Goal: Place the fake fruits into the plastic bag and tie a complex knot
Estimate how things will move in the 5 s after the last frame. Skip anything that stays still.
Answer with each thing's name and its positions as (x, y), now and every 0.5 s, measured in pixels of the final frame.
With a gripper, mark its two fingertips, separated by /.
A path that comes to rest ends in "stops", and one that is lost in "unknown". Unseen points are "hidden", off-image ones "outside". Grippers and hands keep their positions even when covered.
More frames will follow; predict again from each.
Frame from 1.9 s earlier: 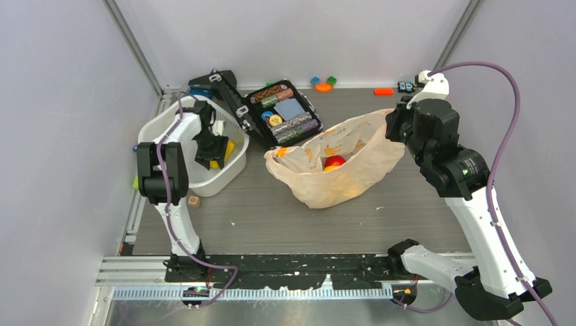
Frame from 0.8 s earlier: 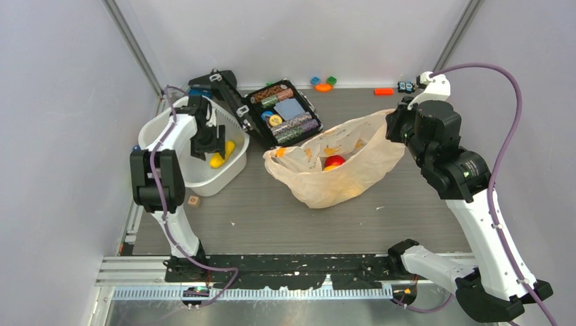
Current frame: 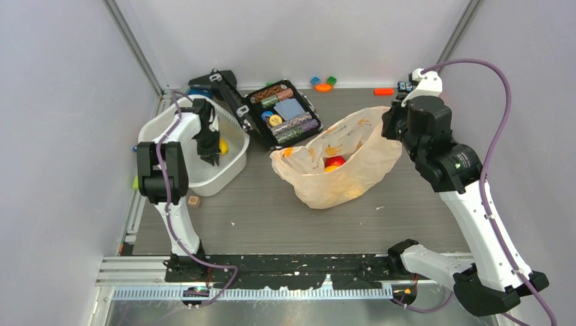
translucent peach plastic bag: (337, 159) (336, 160) (335, 161) (335, 161) (335, 160) (332, 160) (332, 162) (333, 170) (333, 177) stops
elongated yellow fruit: (219, 147) (218, 145) (217, 143) (216, 144) (212, 146) (197, 142) (207, 151) (272, 155) (332, 169) (334, 183) (337, 190)
red apple: (335, 164) (335, 164) (335, 164) (335, 164) (335, 164) (334, 163) (336, 165) (338, 168) (341, 173) stops
round yellow fruit: (331, 171) (331, 171) (331, 171) (331, 171) (331, 171) hidden (331, 172) (331, 175) hidden hidden (321, 196)
robot's left gripper: (215, 164)/(218, 163) (204, 150)/(217, 146) (202, 147)/(214, 133) (209, 150)/(217, 136) (210, 151)/(215, 141) (189, 135)/(198, 125) (199, 146)/(213, 143) (265, 154)/(277, 164) (324, 157)/(332, 173) (326, 158)/(331, 173) (330, 149)/(343, 178)
robot's right gripper: (386, 116)/(387, 116) (386, 116)/(387, 116) (393, 115)/(394, 115) (396, 114)/(396, 114) (395, 113)/(396, 113) (387, 113)/(388, 114) (368, 122)/(369, 122) (369, 159)/(370, 159) (372, 168)/(373, 168) (369, 174)/(369, 174) (374, 177)/(374, 177)

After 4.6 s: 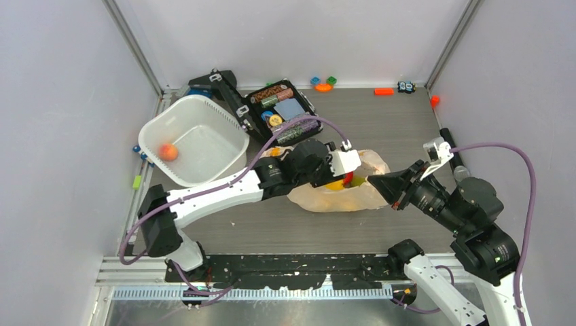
translucent peach plastic bag: (332, 179) (336, 182) (339, 182) (340, 183) (339, 183) (341, 183) (334, 182) (312, 188) (297, 192) stops
elongated yellow fruit: (334, 184) (339, 193) (341, 195) (341, 196) (341, 196) (341, 196) hidden hidden hidden hidden hidden
red apple: (344, 177) (343, 177) (344, 176) (344, 176) (344, 176) (344, 176) (333, 181) hidden hidden hidden hidden
robot's left gripper: (327, 158)/(332, 172) (330, 149)/(343, 178) (279, 151)/(302, 176) (270, 183)/(289, 191) (289, 187)/(300, 194) (299, 190)/(304, 195) (296, 184)/(298, 188) (253, 142)/(254, 142) (242, 147)/(243, 147) (234, 147)/(235, 147) (234, 147)/(235, 147)
robot's right gripper: (369, 176)/(370, 175) (375, 177)/(376, 177) (379, 173)/(380, 172) (374, 172)/(374, 172) (373, 172)/(374, 172) (373, 173)/(374, 172) (372, 171)/(373, 171) (357, 151)/(358, 151) (348, 149)/(358, 144) (356, 162)/(372, 153) (351, 159)/(372, 148)

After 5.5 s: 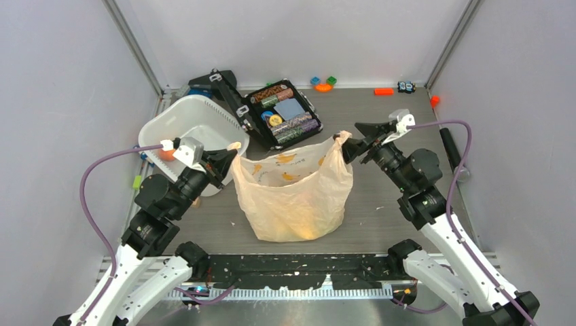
translucent peach plastic bag: (292, 189) (298, 178) (300, 181) (298, 187) stops
round yellow fruit: hidden (300, 176) (292, 182) (284, 188) stops
robot's left gripper: (236, 148)/(237, 148) (236, 148)/(236, 148) (241, 153)/(242, 153) (232, 149)/(233, 149) (235, 150)/(235, 151) (249, 160)/(250, 160) (256, 165)/(256, 166) stops
robot's right gripper: (336, 135)/(357, 123) (338, 118)/(355, 101) (344, 141)/(368, 129) (363, 169)/(389, 160) (377, 165)/(401, 146) (304, 160)/(315, 136) (269, 177)/(274, 153) (259, 171)/(261, 160) (257, 173)/(259, 162) (258, 176)/(259, 166) (260, 172)/(260, 171)

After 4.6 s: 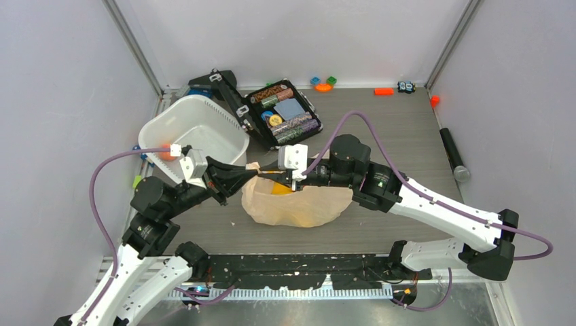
translucent peach plastic bag: (298, 189) (303, 188) (309, 190) (309, 187) (308, 185) (310, 185) (311, 185) (305, 181) (304, 181) (305, 179) (307, 175)
round yellow fruit: (283, 187) (283, 187) (288, 198) hidden hidden hidden hidden hidden hidden hidden hidden
robot's left gripper: (258, 169)/(258, 169) (252, 158)/(262, 178) (256, 164)/(264, 200) (273, 164)/(276, 198) (287, 171)/(287, 193) (299, 185)/(299, 194) (303, 189)/(303, 191) (287, 174)/(287, 174) (284, 176)/(284, 176) (285, 177)/(285, 178) (276, 170)/(276, 171)
robot's right gripper: (259, 174)/(259, 170) (264, 172)/(265, 171) (281, 176)/(281, 175) (282, 171)/(282, 170) (282, 162)/(283, 162) (291, 151)/(291, 151) (298, 145)/(298, 145) (326, 135)/(355, 116) (349, 150)/(375, 135) (328, 151)/(344, 139) (349, 140)/(350, 139)

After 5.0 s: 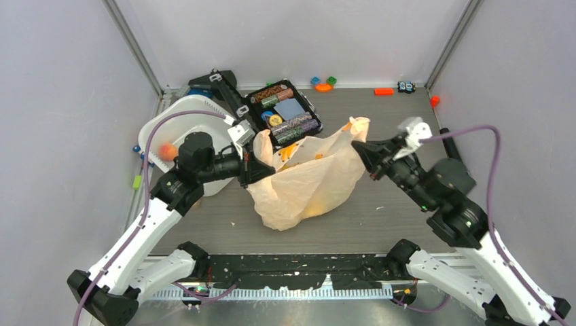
translucent peach plastic bag: (307, 175) (300, 185) (301, 183) (300, 181) (299, 181) (299, 181) (300, 181) (300, 188) (298, 199) (297, 203) (297, 204)
robot's left gripper: (275, 170)/(275, 170) (274, 170)/(274, 170) (274, 170)/(274, 170) (274, 171)/(275, 171) (275, 172)/(275, 172) (276, 172)/(276, 173) (276, 173)/(276, 173) (277, 176)/(277, 177) (286, 189)/(286, 189) (287, 206)/(287, 206) (275, 181)/(282, 207)
robot's right gripper: (352, 140)/(353, 140) (335, 160)/(339, 156) (344, 170)/(367, 151) (336, 168)/(359, 153) (327, 152)/(347, 134) (324, 152)/(340, 134) (331, 140)/(335, 136) (327, 160)/(327, 160) (307, 192)/(307, 191) (301, 203)/(301, 202) (302, 205)/(302, 205)

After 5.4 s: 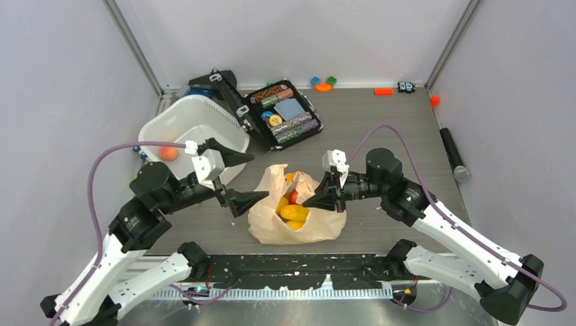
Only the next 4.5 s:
robot's left gripper: (257, 158)/(271, 191) (307, 152)/(315, 185) (313, 176)/(314, 188) (315, 181)/(316, 186) (311, 173)/(312, 178) (317, 182)/(317, 184) (308, 174)/(308, 175) (305, 166)/(307, 180) (312, 177)/(313, 192) (314, 182)/(314, 190)
robot's right gripper: (303, 204)/(303, 203) (311, 198)/(311, 198) stops

